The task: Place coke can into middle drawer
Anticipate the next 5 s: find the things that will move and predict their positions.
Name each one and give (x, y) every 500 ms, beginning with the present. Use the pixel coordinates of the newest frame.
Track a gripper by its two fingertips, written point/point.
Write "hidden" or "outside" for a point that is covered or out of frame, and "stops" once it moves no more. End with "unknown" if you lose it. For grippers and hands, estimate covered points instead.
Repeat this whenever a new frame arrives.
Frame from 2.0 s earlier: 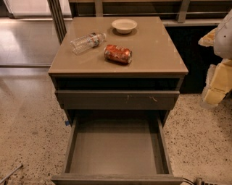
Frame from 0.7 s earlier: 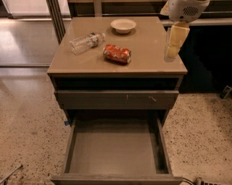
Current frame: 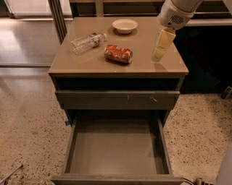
robot gripper with yellow fingers: (156, 60)/(157, 22) (149, 61)/(151, 25) (140, 62)/(141, 28) (133, 64)/(133, 32) (131, 65)/(131, 33) (124, 66)/(124, 36) (121, 68)/(121, 38) (118, 66)/(120, 43) (118, 62)/(120, 48) stops

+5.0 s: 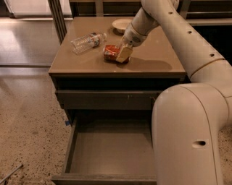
red coke can: (117, 54) (114, 48) (113, 37) (119, 44) (126, 55) (125, 61) (126, 77) (125, 104) (124, 113) (124, 120) (123, 133)
robot gripper with yellow fingers: (118, 61)/(119, 48) (116, 56)/(117, 41) (115, 46)/(115, 30) (123, 53)/(121, 36) (130, 64)/(128, 46) (130, 72)/(127, 52) (133, 89)/(128, 67) (131, 115)/(126, 95) (130, 123)/(125, 104) (131, 130)/(125, 110) (128, 143)/(123, 125)

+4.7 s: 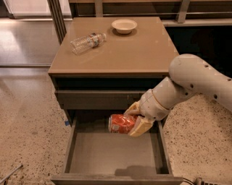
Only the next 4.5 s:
red coke can: (125, 124) (122, 138) (120, 145) (120, 148) (120, 151) (118, 154) (116, 156) stops
robot gripper with yellow fingers: (131, 135)/(125, 115) (127, 147)/(122, 130) (125, 153)/(121, 137) (124, 157)/(121, 141) (123, 160)/(121, 145) (121, 162)/(120, 147) (120, 164)/(119, 150) stops

